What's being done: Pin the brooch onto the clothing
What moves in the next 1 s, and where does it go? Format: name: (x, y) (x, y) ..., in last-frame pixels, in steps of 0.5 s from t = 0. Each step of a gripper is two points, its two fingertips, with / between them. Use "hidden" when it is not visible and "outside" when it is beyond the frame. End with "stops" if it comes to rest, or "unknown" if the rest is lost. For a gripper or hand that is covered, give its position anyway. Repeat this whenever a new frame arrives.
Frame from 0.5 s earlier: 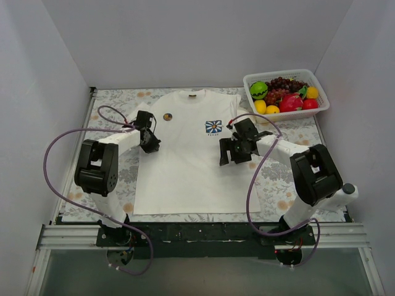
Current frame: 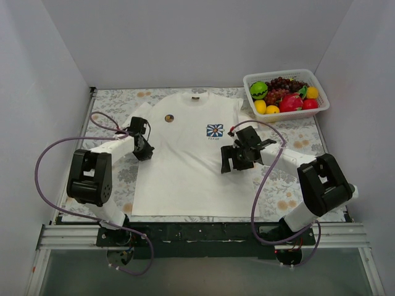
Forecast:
robot's left gripper: (149, 157)/(150, 157) (147, 165)/(149, 164) (138, 143)/(156, 132)
robot's right gripper: (222, 172)/(237, 170) (222, 164)/(239, 161) (227, 131)/(246, 127)

